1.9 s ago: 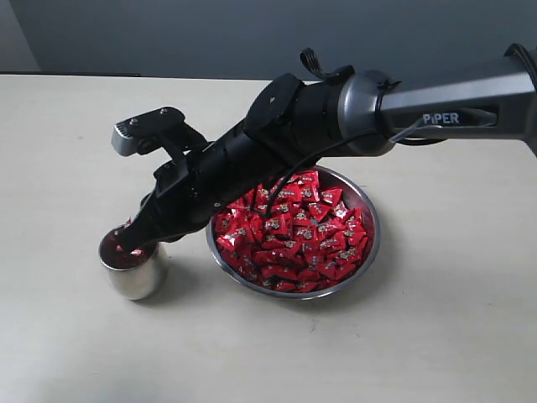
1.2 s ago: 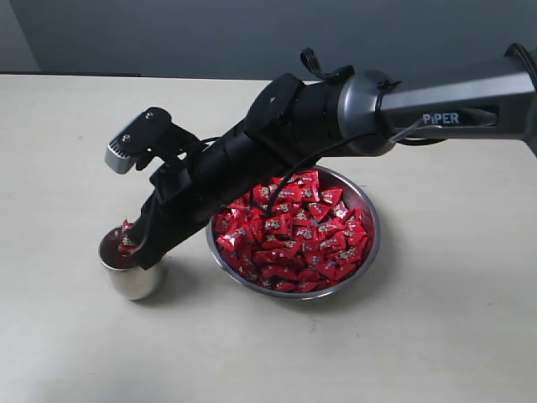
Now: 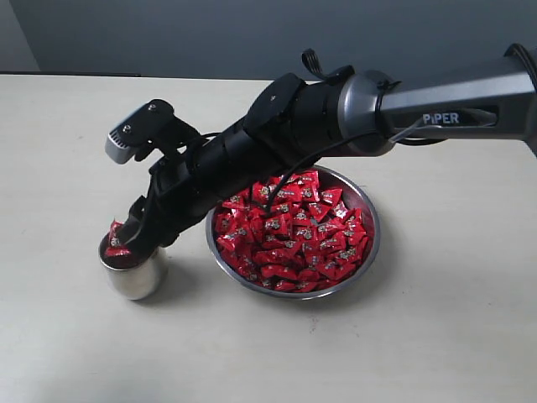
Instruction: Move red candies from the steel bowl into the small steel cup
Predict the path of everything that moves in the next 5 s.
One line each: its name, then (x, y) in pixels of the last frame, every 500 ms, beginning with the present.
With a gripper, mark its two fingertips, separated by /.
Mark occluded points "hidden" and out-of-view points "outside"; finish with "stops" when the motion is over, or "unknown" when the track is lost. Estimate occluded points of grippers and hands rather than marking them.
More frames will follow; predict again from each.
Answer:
red wrapped candy: (117, 239) (118, 238) (122, 249) (127, 250) stops
robot's right gripper: (116, 244)/(139, 217) (118, 239)/(142, 212) (118, 235)/(141, 208) (133, 154)/(136, 152) (269, 109)/(270, 109) (338, 123)/(338, 123) (333, 169)/(333, 169) (302, 170)/(321, 169) (300, 182)/(319, 181) (300, 192)/(319, 191) (303, 191)/(322, 190)

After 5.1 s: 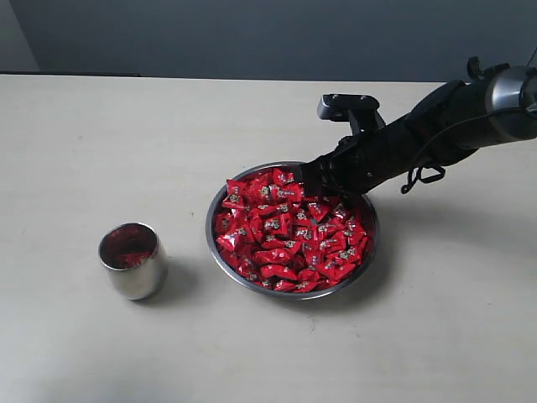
red wrapped candy: (310, 195) (309, 195) (309, 194) (309, 195) hidden hidden hidden hidden (300, 201) (297, 205) (294, 207)
robot's right gripper: (304, 190)/(322, 189) (304, 190)/(323, 188) (305, 187)/(323, 186) (305, 192)/(323, 192) (300, 192)/(319, 193) (298, 198)/(313, 198) (298, 196)/(298, 196) (312, 193)/(312, 193) (310, 200)/(311, 200) (308, 207)/(308, 207) (298, 212)/(318, 209)

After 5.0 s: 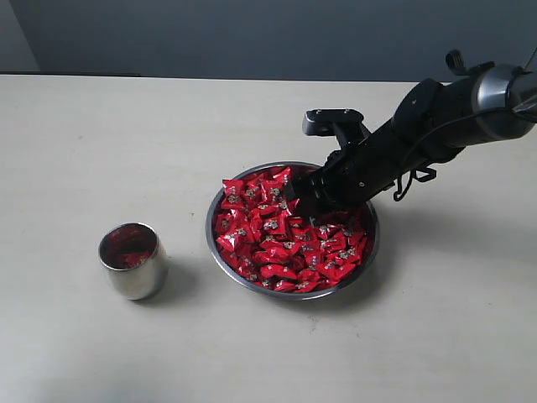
red wrapped candy: (294, 207) (295, 206) (298, 198) (296, 192) (289, 188) (281, 185) (259, 185) (250, 185) (246, 188) (244, 190) (239, 188)
robot's right gripper: (298, 212)/(318, 209) (303, 207)/(315, 206) (308, 204)/(308, 204) (322, 175)/(322, 175) (323, 175)/(323, 175) (296, 180)/(296, 180) (269, 177)/(269, 177) (253, 172)/(253, 172) (252, 174)/(252, 174) (251, 176)/(251, 176) (246, 181)/(246, 181)

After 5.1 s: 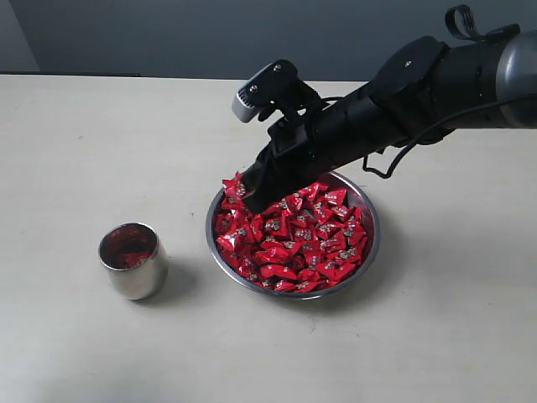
red wrapped candy: (237, 188) (216, 180) (165, 187) (125, 222) (119, 236) (120, 233) hidden hidden hidden hidden (137, 255)
robot's right gripper: (246, 182)/(246, 182) (227, 173)/(227, 173) (174, 191)/(174, 191) (126, 217)/(126, 217) (121, 237)/(121, 237) (125, 234)/(125, 234) (117, 234)/(117, 234) (120, 238)/(128, 229) (114, 246)/(136, 223) (137, 193)/(138, 192) (245, 166)/(246, 166)

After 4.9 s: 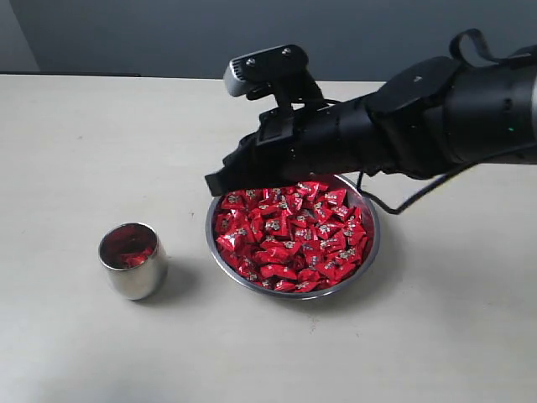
robot's right gripper: (225, 167)/(226, 166) (335, 163)/(335, 163) (369, 184)/(369, 184) (367, 183)/(367, 183) (337, 185)/(337, 184) (307, 221)/(308, 220) (280, 245)/(298, 228) (272, 263)/(287, 243) (265, 258)/(281, 239) stops

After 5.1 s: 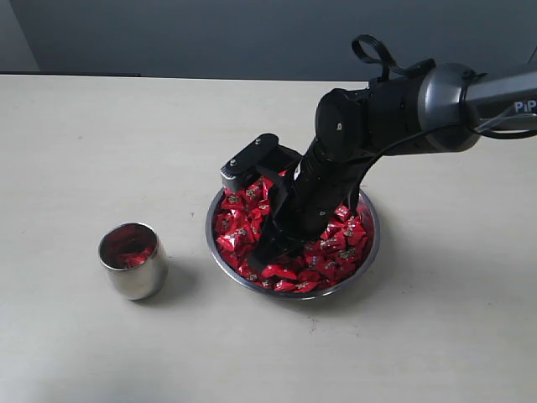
robot's right gripper: (267, 261)/(283, 242) (269, 269)/(284, 250) (272, 267)/(284, 252) (276, 254)/(284, 245) (280, 239)/(288, 229) (286, 207)/(295, 199) (182, 164)/(192, 157) (114, 226)/(124, 216) (110, 244)/(119, 233) (108, 252)/(126, 230) (127, 232)/(141, 216)

